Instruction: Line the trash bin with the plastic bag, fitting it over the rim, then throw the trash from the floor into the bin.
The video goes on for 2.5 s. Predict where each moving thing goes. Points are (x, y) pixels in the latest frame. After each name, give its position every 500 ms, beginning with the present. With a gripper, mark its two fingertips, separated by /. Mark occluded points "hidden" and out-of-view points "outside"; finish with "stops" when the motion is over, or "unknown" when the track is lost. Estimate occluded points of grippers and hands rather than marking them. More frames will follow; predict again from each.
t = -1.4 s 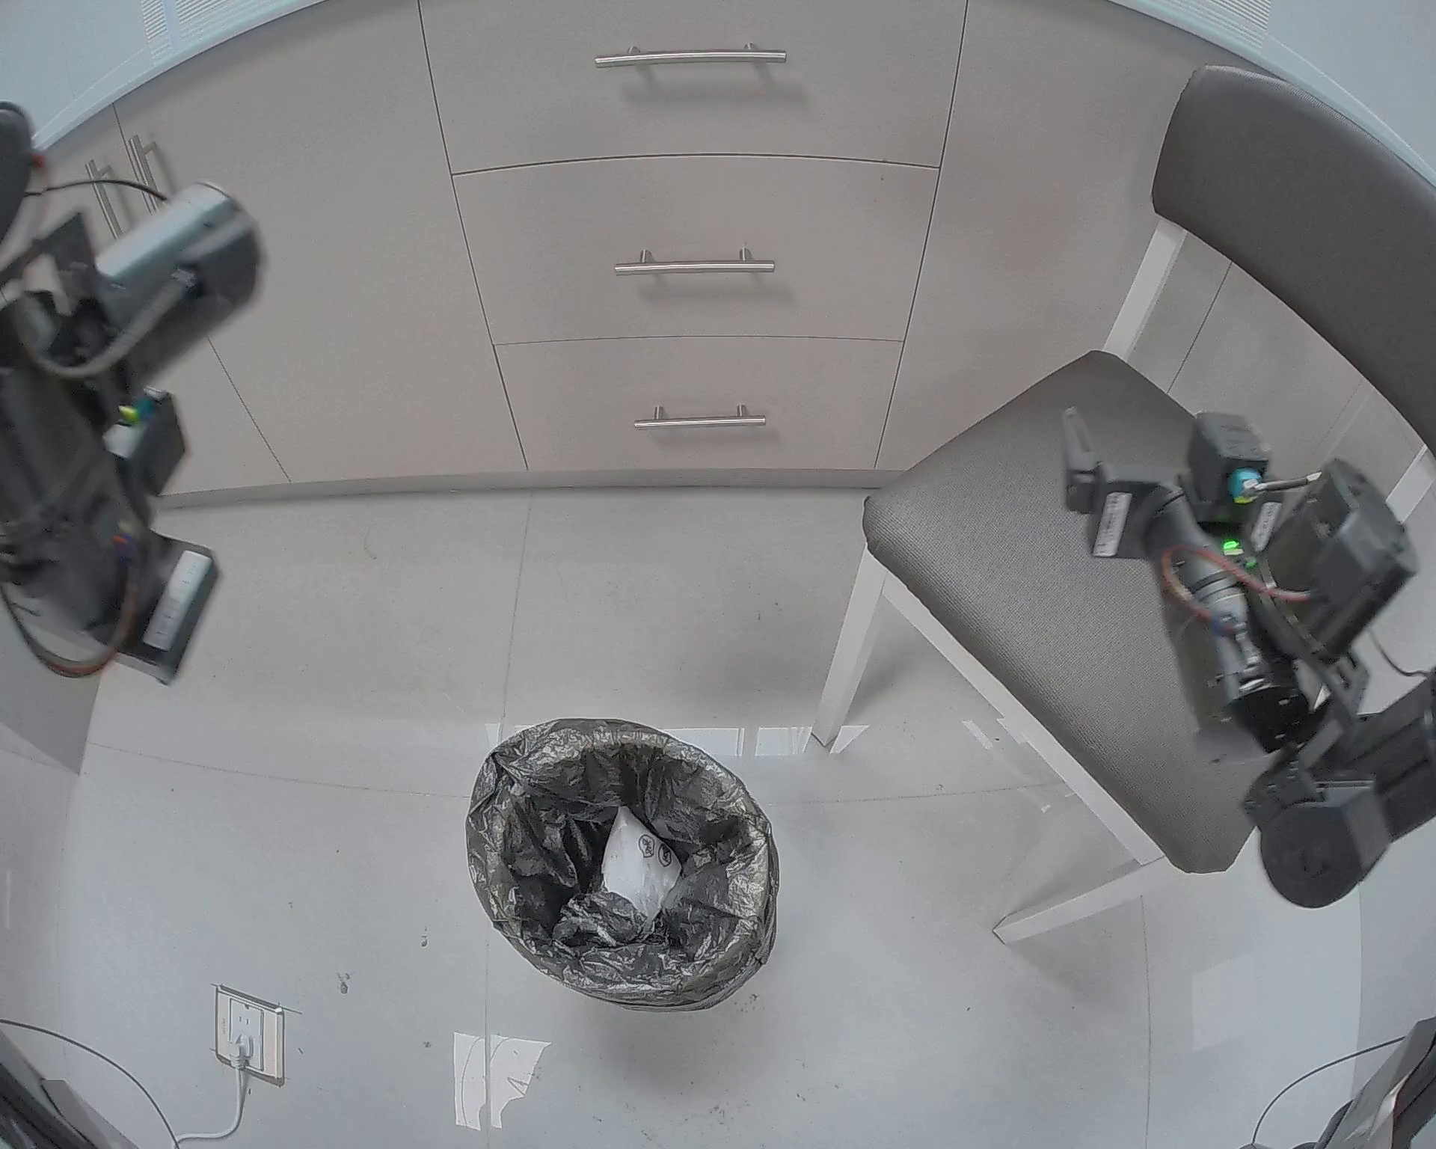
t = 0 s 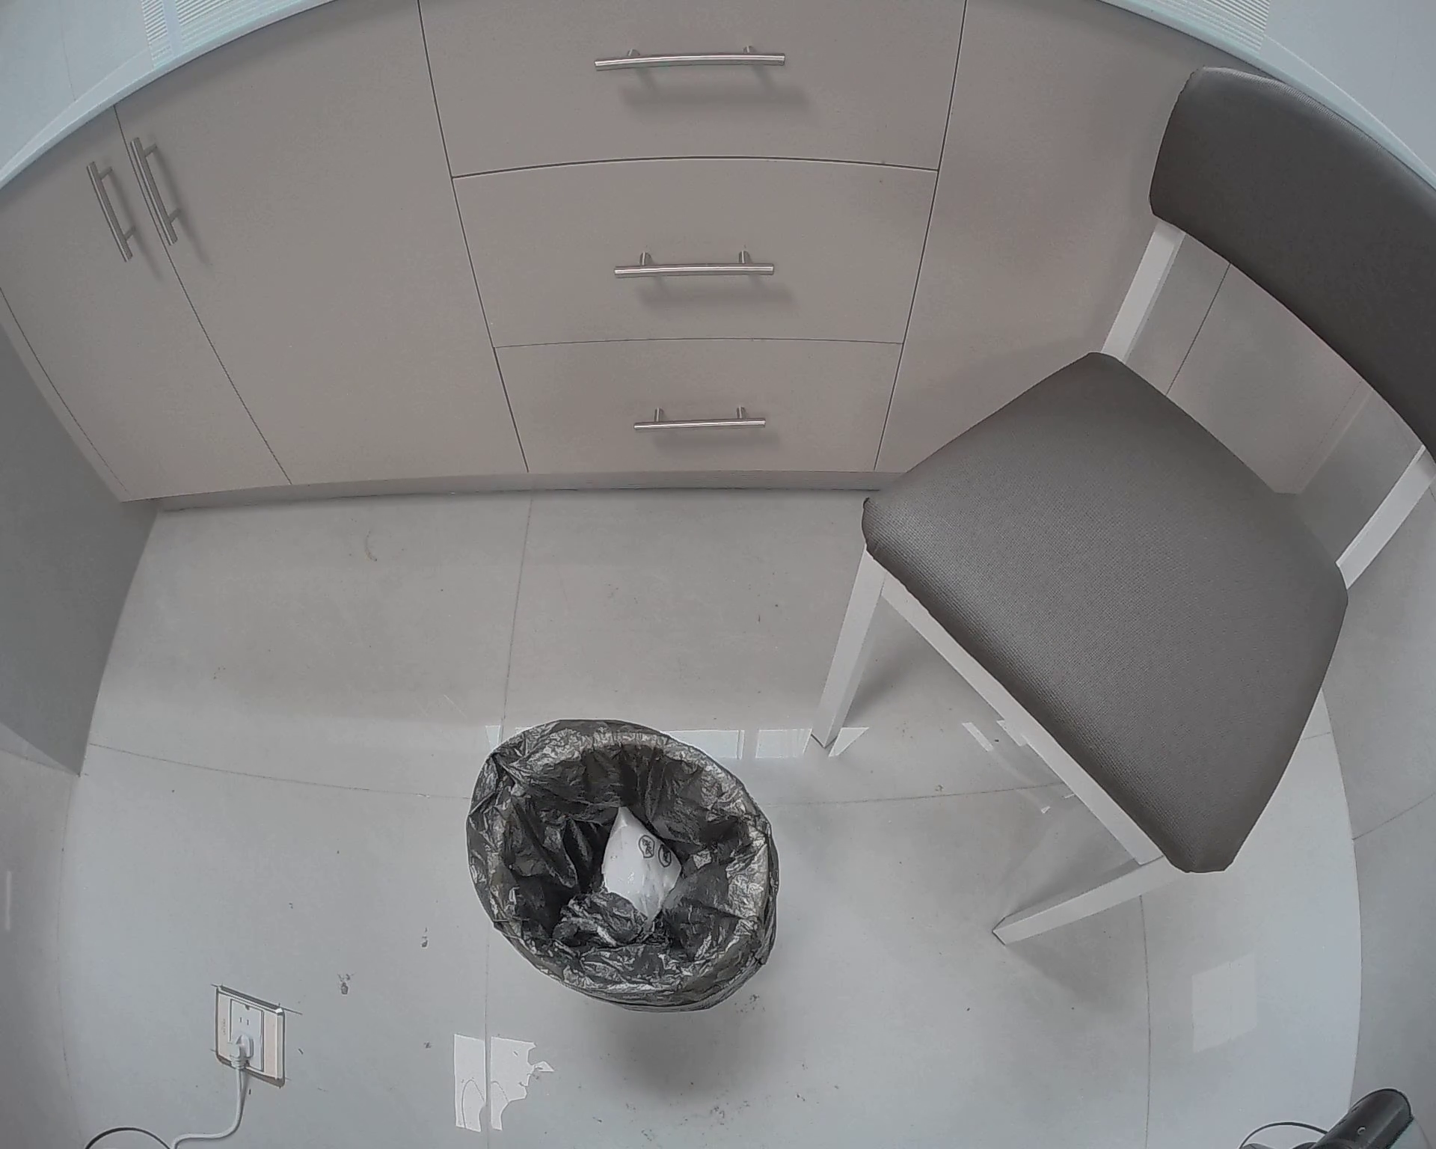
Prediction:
robot's left gripper: outside (94, 981)/(98, 982) (121, 1000)/(125, 1003) stops
robot's right gripper: outside outside (1384, 932)/outside (1415, 904)/outside outside (1380, 936)/outside

